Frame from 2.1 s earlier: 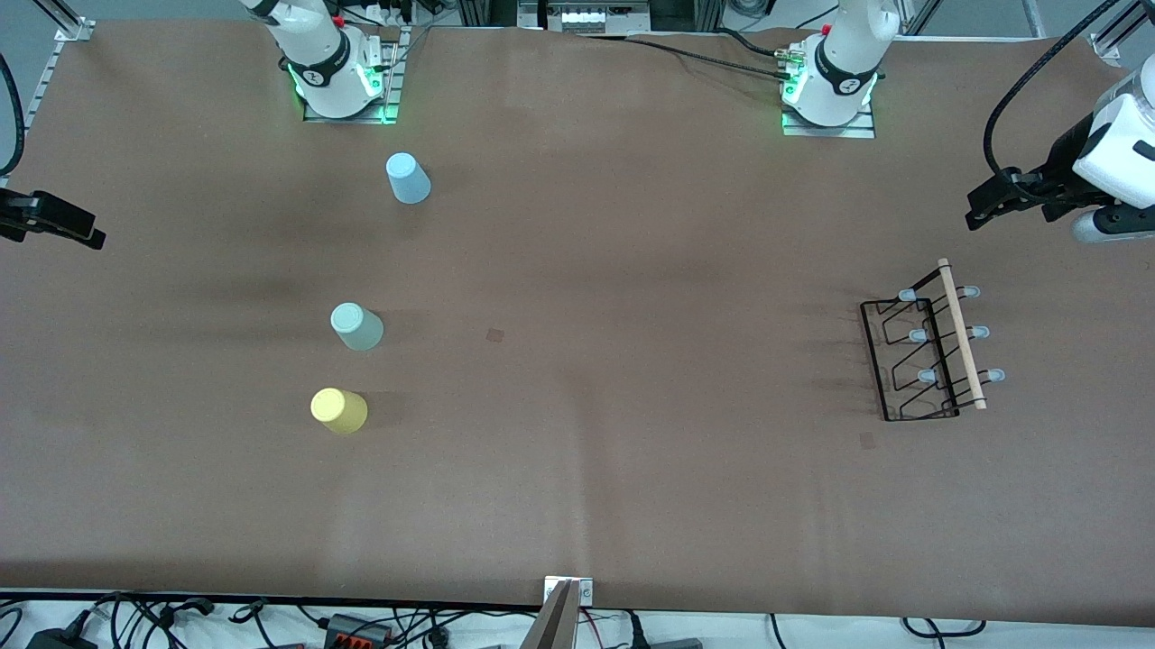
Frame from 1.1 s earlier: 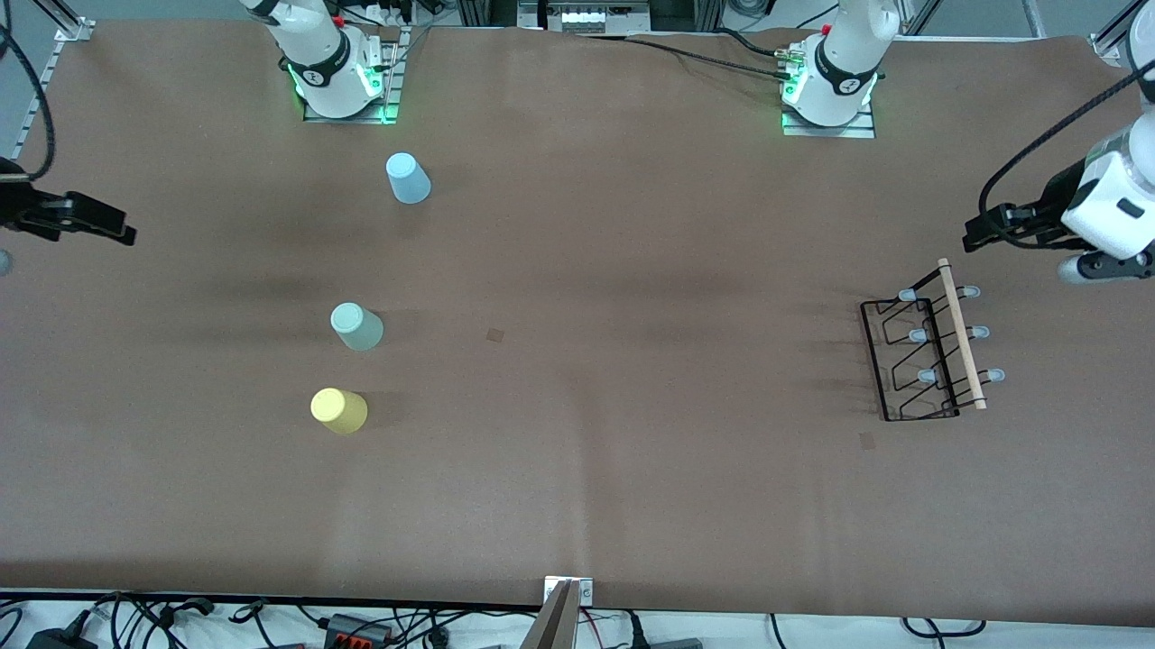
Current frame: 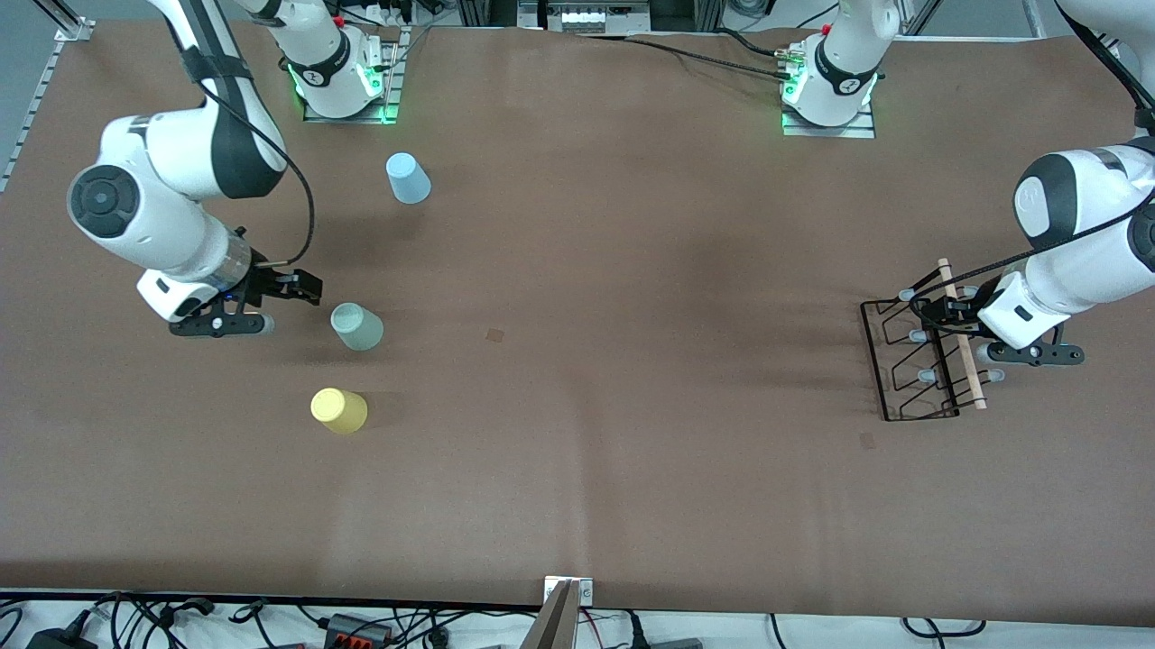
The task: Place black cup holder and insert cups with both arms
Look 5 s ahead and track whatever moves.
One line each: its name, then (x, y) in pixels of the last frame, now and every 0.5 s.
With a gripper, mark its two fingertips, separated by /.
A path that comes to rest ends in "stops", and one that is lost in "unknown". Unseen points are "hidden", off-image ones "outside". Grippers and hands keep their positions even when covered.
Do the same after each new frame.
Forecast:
black wire cup holder with wooden handle: (928, 346) (922, 345) (874, 335) (799, 319) (685, 305) (589, 295) (562, 290) stops
mint green cup: (357, 326) (357, 326) (357, 326) (357, 326) (357, 326) (357, 326) (355, 326) (352, 326) (348, 326) (424, 265) (487, 225)
robot's left gripper: (927, 326)/(979, 328) (939, 325)/(954, 326) (946, 313)/(955, 314) (852, 297)/(862, 301) (692, 271)/(701, 275) (572, 262)/(582, 263) (563, 263)/(572, 264) (545, 260)/(582, 266) (628, 264)/(687, 272) (829, 279)/(896, 293) (978, 255)/(1048, 274)
robot's right gripper: (260, 302)/(314, 300) (305, 312)/(355, 311) (318, 314)/(366, 313) (323, 311)/(369, 310) (325, 315)/(371, 315) (326, 317)/(372, 317) (327, 322)/(373, 322) (337, 324)/(369, 324) (326, 321)/(360, 321) (396, 233)/(432, 243) (484, 208)/(515, 223)

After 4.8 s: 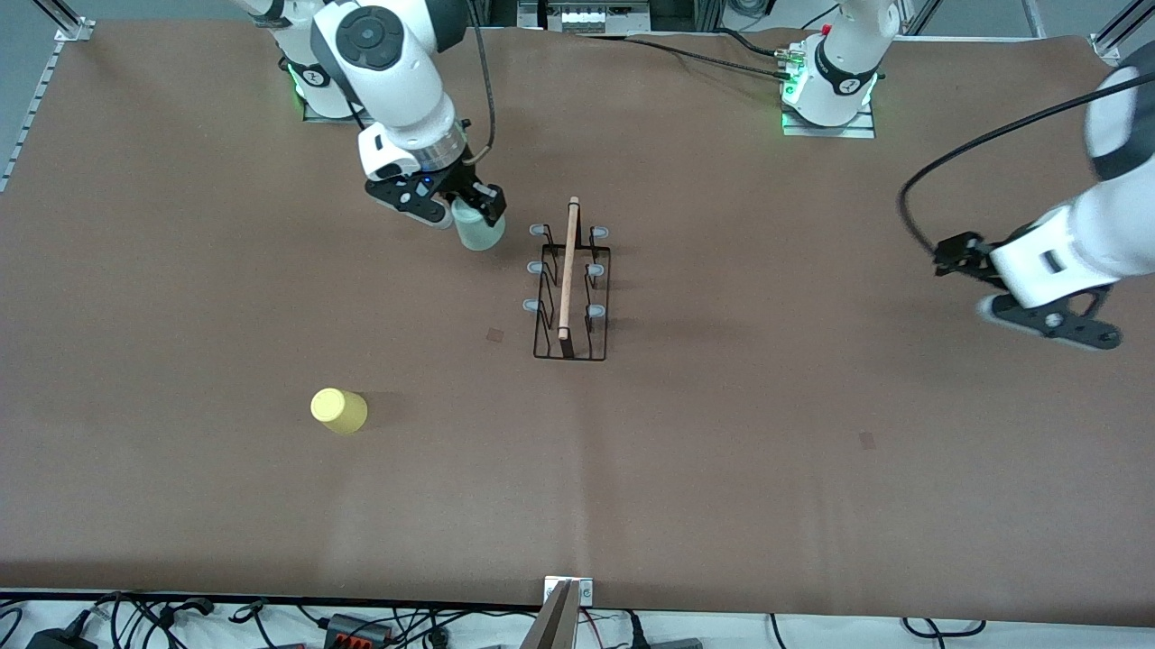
mint green cup: (476, 224) (509, 227) (530, 226) (538, 231) (542, 239) stops
robot's left gripper: (944, 268)/(1013, 288) (1017, 216)/(1096, 227) (1012, 210)/(1090, 218) (1009, 217)/(1087, 225) stops
robot's right gripper: (461, 208)/(494, 222) (502, 215)/(532, 230) (514, 211)/(544, 225) (517, 213)/(548, 228) (450, 246)/(496, 265) (301, 322)/(355, 318) (275, 390)/(330, 377) (291, 413)/(344, 399) (297, 420)/(349, 407) (309, 418)/(358, 407) (319, 415)/(354, 407)

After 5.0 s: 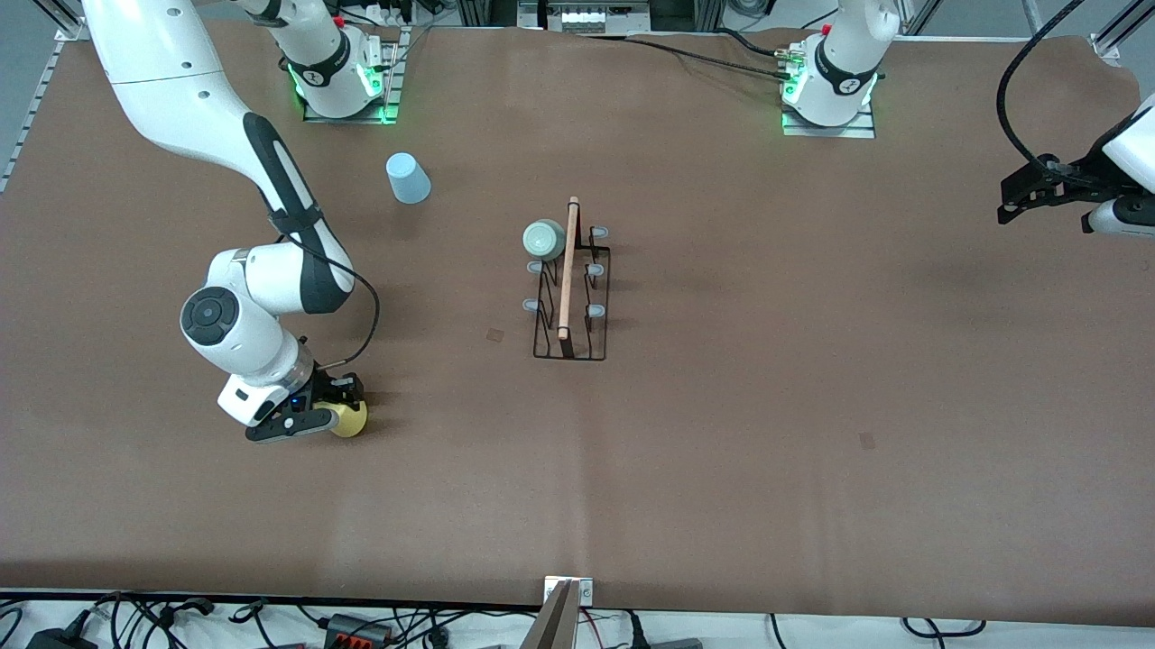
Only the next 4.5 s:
yellow cup: (341, 413) (411, 361) (479, 311) (515, 302) (522, 308) (529, 309) (535, 310) stops
robot's right gripper: (318, 415)/(353, 407) (349, 373)/(388, 372) (460, 299)/(497, 311) (495, 289)/(530, 302) (505, 298)/(540, 310) (481, 305)/(529, 325) (237, 286)/(287, 313) (19, 247)/(90, 258) (49, 223)/(121, 228) (49, 225)/(123, 228)

